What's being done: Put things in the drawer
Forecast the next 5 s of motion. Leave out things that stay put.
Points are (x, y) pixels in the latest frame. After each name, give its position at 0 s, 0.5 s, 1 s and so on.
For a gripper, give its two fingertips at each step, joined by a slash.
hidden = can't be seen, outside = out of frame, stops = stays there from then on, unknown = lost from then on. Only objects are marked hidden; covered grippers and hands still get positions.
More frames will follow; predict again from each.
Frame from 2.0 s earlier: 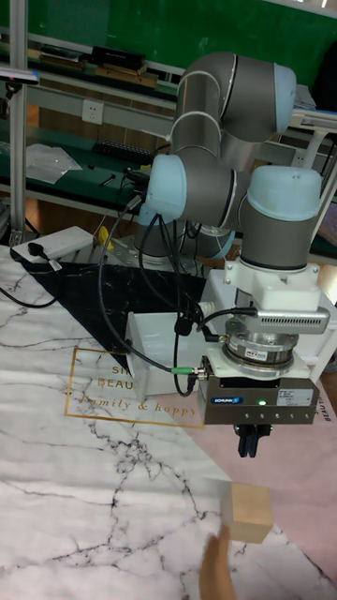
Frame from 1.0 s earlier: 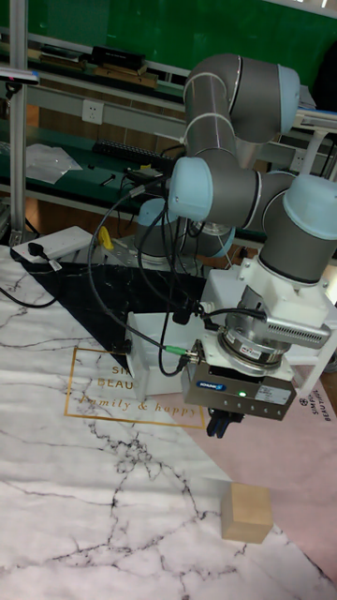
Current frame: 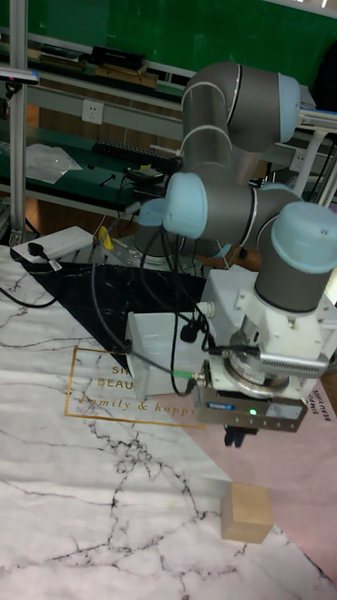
robot gripper: (229, 446)/(238, 447) (226, 459)/(252, 460) (223, 472)/(266, 473) (221, 482)/(275, 483) (218, 493)/(276, 497) (215, 505)/(277, 511) (215, 509)/(276, 517) (216, 511)/(276, 521) (218, 513)/(275, 524) (225, 514)/(274, 523) (226, 514)/(274, 522)

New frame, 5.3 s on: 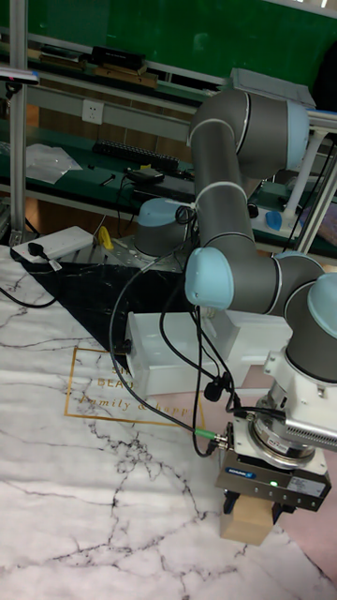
wooden block: (247, 515) (239, 486) (231, 458) (209, 407) (189, 364) (179, 356) (169, 348) (163, 347) (157, 347) (154, 348) (154, 348)
robot gripper: (227, 513)/(273, 522) (217, 485)/(266, 492) (208, 458)/(258, 462) (187, 404)/(234, 406) (168, 359)/(213, 359) (158, 351)/(203, 351) (148, 342)/(193, 343) (144, 349)/(179, 350) (142, 360)/(164, 360) (129, 372)/(142, 371) (107, 384)/(116, 384)

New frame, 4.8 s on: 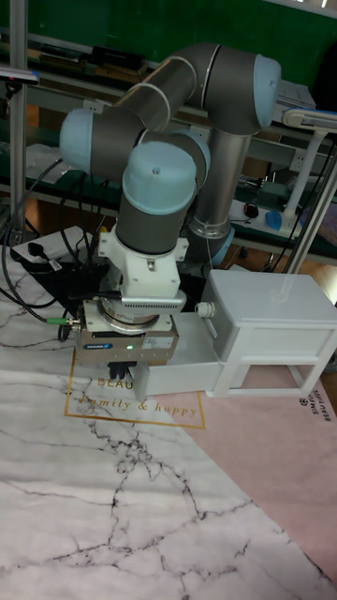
robot gripper: (113, 379)/(122, 379) (99, 393)/(108, 393) (99, 383)/(107, 383) (99, 373)/(107, 373) (98, 363)/(106, 362) (86, 385)/(95, 385) (74, 408)/(83, 408) (77, 403)/(86, 403) (81, 396)/(90, 396) (81, 392)/(89, 392) (81, 385)/(89, 385)

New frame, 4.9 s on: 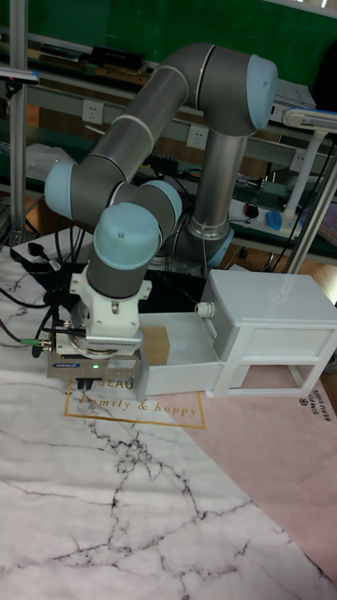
wooden block: (154, 348) (154, 348) (154, 348) (154, 348) (154, 348) (154, 348) (155, 348) (156, 348) (160, 347) (163, 346) (166, 347)
white drawer with black knob: (183, 354) (183, 354) (183, 354) (183, 354) (183, 354) (183, 354) (185, 354) (186, 354) (190, 354) (194, 353) (197, 354)
robot gripper: (81, 389)/(88, 389) (82, 370)/(89, 370) (84, 355)/(91, 355) (90, 356)/(98, 355) (97, 357)/(104, 356) (103, 358)/(110, 356) (104, 358)/(112, 356) (107, 358)/(114, 355) (111, 355)/(118, 353) (115, 353)/(123, 351) (119, 352)/(127, 349)

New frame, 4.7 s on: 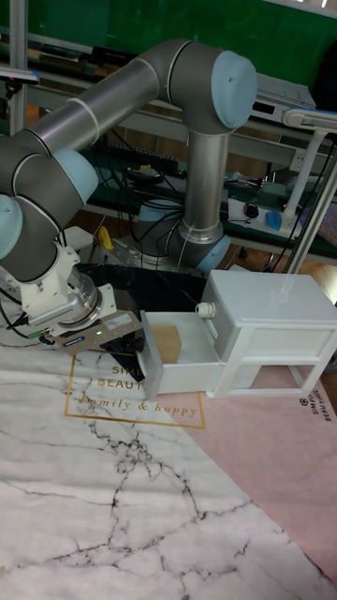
wooden block: (165, 346) (167, 348) (169, 350) (172, 350) (176, 350) (178, 350) (180, 350) (182, 349) (185, 349) (191, 348) (198, 348)
white drawer with black knob: (195, 353) (198, 355) (200, 356) (203, 357) (207, 356) (209, 356) (211, 356) (213, 356) (216, 355) (222, 355) (228, 355)
robot gripper: (117, 352)/(124, 350) (121, 351)/(129, 349) (125, 351)/(133, 348) (130, 350)/(137, 347) (134, 350)/(141, 347) (139, 350)/(147, 348) (145, 351)/(152, 348) (148, 350)/(156, 347) (153, 349)/(160, 346) (159, 349)/(166, 346) (166, 349)/(173, 346)

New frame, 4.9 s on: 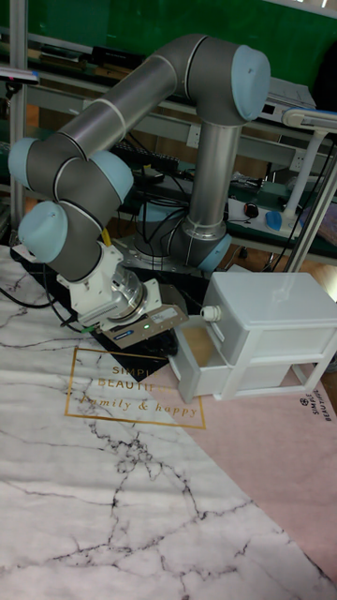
wooden block: (196, 348) (203, 348) (207, 348) (207, 348) (207, 348) (207, 348) (207, 348) (207, 348) (207, 348) (210, 348) (212, 348)
white drawer with black knob: (226, 355) (233, 355) (237, 355) (237, 355) (237, 355) (237, 355) (237, 355) (237, 355) (237, 355) (239, 355) (241, 355)
robot gripper: (164, 349)/(172, 346) (173, 348)/(180, 345) (173, 347)/(180, 344) (160, 346)/(168, 343) (148, 345)/(155, 342) (153, 352)/(160, 349) (157, 359)/(165, 356) (162, 366)/(170, 363) (157, 362)/(164, 360) (160, 358)/(167, 356) (162, 355)/(169, 353)

